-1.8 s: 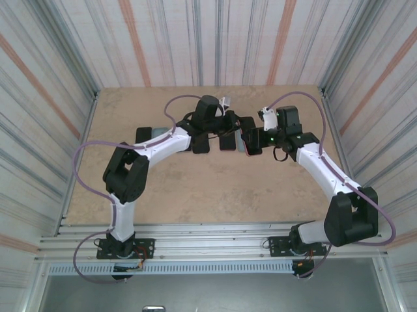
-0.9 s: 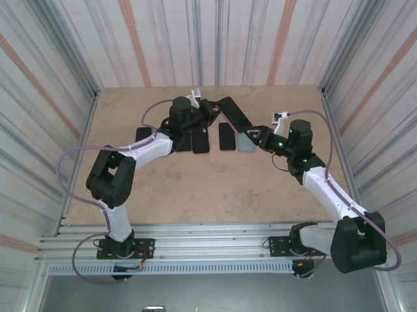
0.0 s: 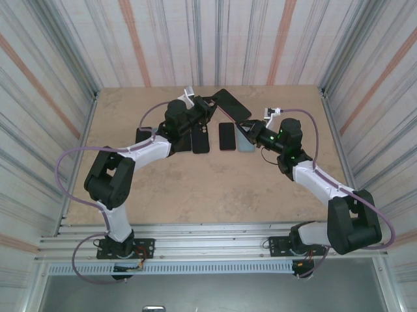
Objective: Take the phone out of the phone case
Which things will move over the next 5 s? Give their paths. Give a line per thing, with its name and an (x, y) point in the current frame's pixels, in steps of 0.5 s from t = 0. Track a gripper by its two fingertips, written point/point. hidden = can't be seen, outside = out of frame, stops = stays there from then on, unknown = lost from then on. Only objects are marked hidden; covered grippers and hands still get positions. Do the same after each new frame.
black phone with blue edge: (231, 106) (231, 102) (230, 98) (229, 97) (225, 96) (223, 101) (220, 122) stops
pink phone case: (231, 107) (231, 102) (230, 99) (229, 98) (225, 97) (223, 102) (220, 122) stops
robot's left gripper: (219, 99)/(220, 97) (218, 97)/(219, 96) (217, 93)/(217, 92) (217, 92)/(217, 90) (217, 94)/(217, 92) (215, 90)/(216, 90) (218, 108)/(218, 109) (217, 110)/(217, 112) (216, 109)/(216, 111) (215, 108)/(215, 109) (216, 105)/(216, 106)
robot's right gripper: (236, 123)/(237, 125) (236, 121)/(237, 123) (236, 117)/(237, 118) (236, 119)/(237, 119) (240, 122)/(244, 122) (237, 134)/(243, 127) (228, 149)/(229, 141) (226, 148)/(227, 143) (225, 147)/(225, 145) (224, 145)/(224, 142) (223, 142)/(224, 139)

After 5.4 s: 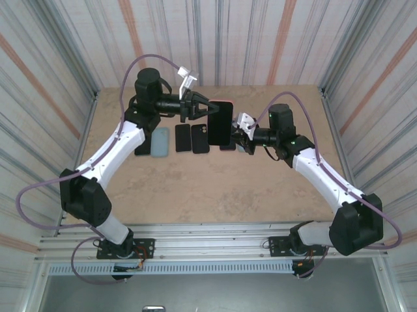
black phone with blue edge: (220, 123) (220, 124) (222, 115) (221, 100) (220, 101) (218, 104) (220, 102) (223, 98) (219, 99) (218, 100) (220, 103)
pink phone case: (220, 123) (220, 124) (222, 115) (221, 101) (220, 103) (218, 105) (220, 104) (223, 100) (220, 101) (219, 102) (221, 105)
robot's left gripper: (218, 108)/(218, 109) (218, 108)/(218, 109) (218, 98)/(219, 99) (213, 85)/(213, 84) (208, 89)/(208, 88) (204, 95)/(205, 89) (205, 107)/(206, 94) (218, 120)/(220, 110) (224, 120)/(224, 111) (223, 119)/(224, 110) (219, 116)/(220, 109)
robot's right gripper: (224, 137)/(225, 134) (223, 139)/(225, 132) (225, 132)/(229, 123) (226, 112)/(228, 112) (225, 109)/(225, 110) (224, 111)/(224, 112) (227, 108)/(227, 109) (229, 104)/(229, 105) (225, 106)/(225, 107) stops

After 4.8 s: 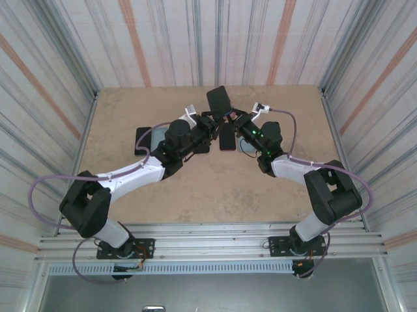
black phone with blue edge: (220, 102) (220, 104) (229, 103) (238, 103) (248, 110) (264, 126) (268, 132) (269, 133) (269, 135) stops
pink phone case: (220, 104) (222, 107) (233, 110) (245, 114) (269, 116) (294, 121) (294, 125) (292, 128) (291, 128) (289, 129) (285, 130)
robot's left gripper: (222, 119)/(223, 111) (221, 115)/(221, 110) (228, 109)/(228, 108) (240, 104)/(240, 103) (248, 118)/(248, 117) (264, 131)/(264, 130) (268, 138)/(269, 137) (270, 139)/(271, 138) (267, 142)/(272, 138) (262, 143)/(270, 139) (260, 143)/(269, 138)
robot's right gripper: (225, 108)/(225, 109) (226, 111)/(226, 111) (229, 110)/(230, 111) (235, 123)/(236, 123) (273, 121)/(274, 122) (297, 127)/(298, 127) (297, 130)/(298, 131) (295, 133)/(296, 133) (294, 131)/(294, 131) (292, 131)/(293, 132) (290, 133)/(291, 133)

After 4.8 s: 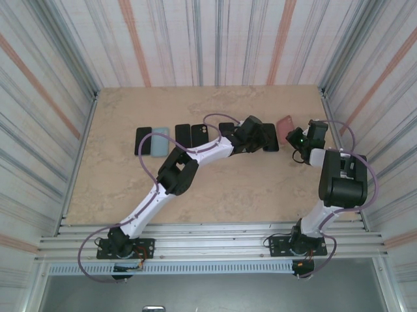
robot's left gripper: (261, 144)/(270, 139) (260, 142)/(270, 137) (263, 134)/(273, 128) (260, 137)/(270, 131) (261, 132)/(271, 126) (260, 132)/(271, 126) (260, 132)/(270, 126) (258, 134)/(269, 128) (257, 132)/(268, 126) (257, 133)/(267, 127) (251, 123)/(263, 119)
robot's right gripper: (289, 133)/(290, 134) (289, 133)/(289, 133) (289, 134)/(292, 138) (291, 135)/(296, 142) (292, 139)/(297, 146) (293, 142)/(300, 148) (293, 142)/(301, 147) (292, 136)/(301, 140) (286, 136)/(295, 139) (284, 136)/(293, 139) (284, 127)/(294, 129)

